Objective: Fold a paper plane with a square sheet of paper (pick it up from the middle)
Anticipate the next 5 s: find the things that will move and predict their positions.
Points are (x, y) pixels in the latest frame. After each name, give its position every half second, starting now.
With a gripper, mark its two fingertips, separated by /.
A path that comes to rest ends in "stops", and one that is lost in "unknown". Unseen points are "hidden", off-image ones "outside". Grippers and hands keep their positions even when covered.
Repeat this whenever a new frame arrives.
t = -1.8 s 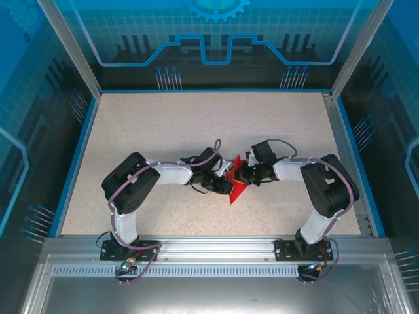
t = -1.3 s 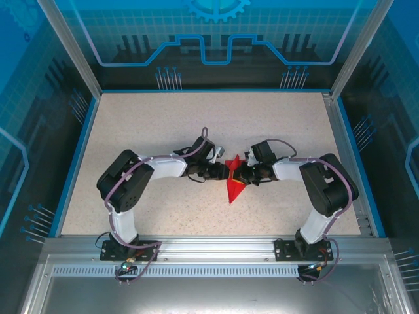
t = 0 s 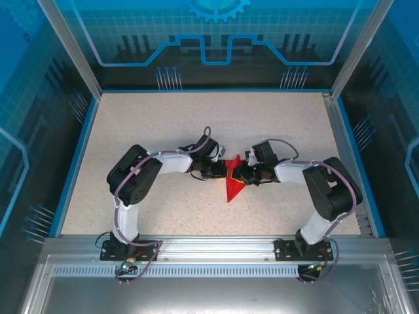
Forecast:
robot's right gripper: (232, 177)/(234, 178) (229, 189)/(231, 190) (227, 190)/(229, 190) (226, 190)/(227, 191) (223, 192)/(225, 192) (221, 194)/(222, 195) (218, 195)/(220, 196) (216, 198)/(218, 198) (220, 192)/(222, 192) (231, 178)/(232, 178) (231, 179)/(232, 180)

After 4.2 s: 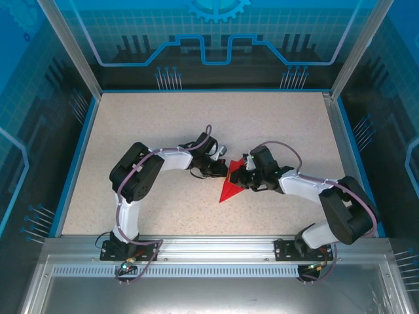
robot's left gripper: (227, 176)/(227, 176) (227, 176)/(227, 176) (227, 176)/(228, 176) (225, 172)/(229, 172) (226, 189)/(226, 189) (227, 192)/(227, 192) stops
robot's right gripper: (229, 180)/(230, 181) (231, 178)/(232, 179) (231, 179)/(232, 180) (231, 179)/(232, 180) (230, 179)/(231, 180) (231, 179)/(232, 180) (234, 176)/(235, 177) (237, 168)/(238, 169) (240, 163)/(241, 163) (251, 152)/(251, 153) (241, 168)/(244, 170)

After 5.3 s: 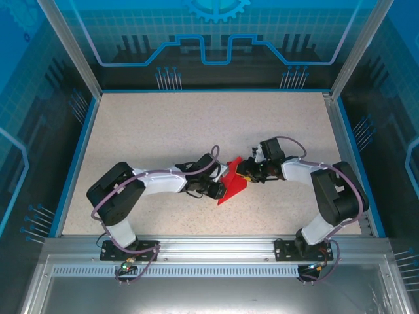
red folded paper: (233, 179) (233, 179) (231, 176) (229, 171) (225, 157) (225, 153) (225, 152) (214, 144) (203, 136) (212, 154) (222, 171)
robot's left gripper: (220, 192)/(223, 193) (217, 188)/(220, 189) (211, 184)/(217, 185) (202, 182)/(212, 180) (203, 179)/(211, 172) (210, 173)/(214, 168) (213, 168)/(214, 167) (213, 167)/(213, 167) (191, 155)/(192, 155) (201, 170)/(201, 170) (212, 186)/(213, 190)
robot's right gripper: (237, 172)/(241, 175) (231, 173)/(235, 176) (225, 177)/(227, 178) (224, 167)/(224, 167) (222, 154)/(222, 154) (220, 148)/(220, 148) (222, 148)/(222, 148) (223, 147)/(225, 151) (244, 147)/(250, 153) (254, 150)/(261, 157) (254, 152)/(261, 160)

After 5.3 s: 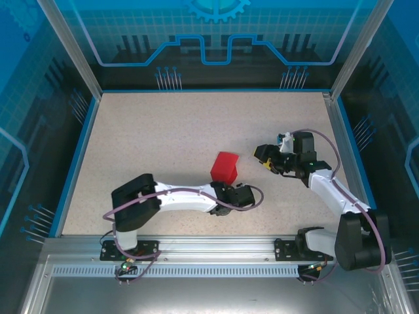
robot's left gripper: (217, 189)/(221, 201) (203, 177)/(216, 185) (179, 178)/(193, 178) (181, 180)/(195, 180) (182, 182)/(196, 181) (191, 181)/(203, 180) (208, 183)/(218, 180) (215, 182)/(221, 180) (217, 176)/(221, 175) stops
robot's right gripper: (253, 154)/(260, 161) (239, 165)/(245, 169) (212, 176)/(216, 177) (217, 180)/(220, 181) (227, 186)/(228, 186) (230, 187)/(231, 188) (231, 187)/(231, 187) (231, 187)/(231, 187) stops

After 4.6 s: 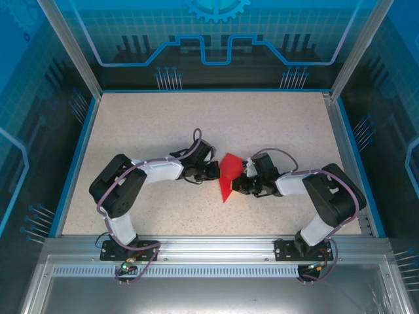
robot's left gripper: (218, 176)/(218, 176) (219, 178)/(219, 178) (219, 178)/(219, 178) (226, 177)/(226, 177) (228, 178)/(228, 178) (230, 177)/(231, 177) (223, 181)/(231, 180) (219, 182)/(229, 182) (220, 183)/(228, 182) (223, 186)/(225, 185) (225, 183)/(225, 183)

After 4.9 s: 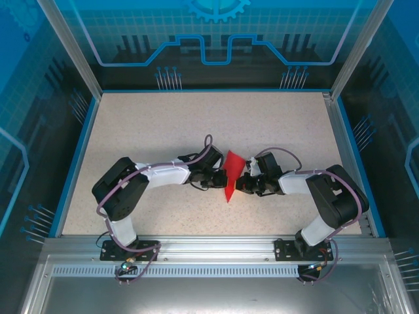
robot's left gripper: (224, 184)/(225, 184) (226, 183)/(227, 183) (229, 182)/(230, 182) (232, 184)/(232, 184) (231, 184)/(233, 184) (231, 184)/(233, 184) (231, 184)/(234, 185) (230, 184)/(237, 185) (226, 184)/(234, 186) (220, 187)/(227, 189) (219, 188)/(224, 190)
robot's right gripper: (236, 187)/(236, 187) (235, 187)/(235, 187) (235, 187)/(235, 187) (235, 187)/(235, 187) (240, 187)/(240, 187) (242, 176)/(247, 180) (240, 176)/(242, 178) (241, 177)/(241, 177) (243, 180)/(243, 180) stops

